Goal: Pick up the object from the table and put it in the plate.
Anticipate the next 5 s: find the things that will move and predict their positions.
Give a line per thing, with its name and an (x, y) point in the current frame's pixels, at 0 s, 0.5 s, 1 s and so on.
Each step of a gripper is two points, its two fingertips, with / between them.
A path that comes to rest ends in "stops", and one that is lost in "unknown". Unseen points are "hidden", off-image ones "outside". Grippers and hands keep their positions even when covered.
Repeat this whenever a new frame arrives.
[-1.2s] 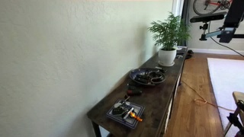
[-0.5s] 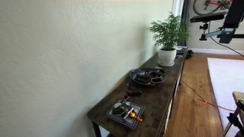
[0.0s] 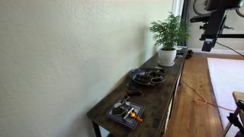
gripper: (210, 46)/(206, 50) (187, 54)/(182, 60) (172, 57)/(166, 63) (171, 57)/(166, 63) (168, 62)/(163, 69) (156, 65)/(151, 72) (144, 68)/(140, 75) (142, 68)/(138, 75) (142, 74)/(139, 81) (140, 80)/(137, 88) (139, 85)/(136, 93)

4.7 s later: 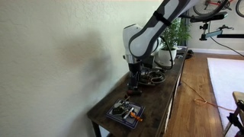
red and black screwdriver: (134, 92) (134, 92) (134, 92) (134, 93) (134, 93) (133, 90) (135, 80) (139, 73) (142, 74) (142, 75) (141, 76)
gripper: (139, 82)/(137, 90) (139, 86)/(136, 95) (138, 88)/(136, 97) (138, 91)/(136, 96) (136, 92)/(135, 96) (134, 89)/(133, 93) (136, 79)/(135, 82) (142, 73)/(140, 76) (144, 72)/(143, 75) (143, 73)/(142, 76) (142, 73)/(141, 77)

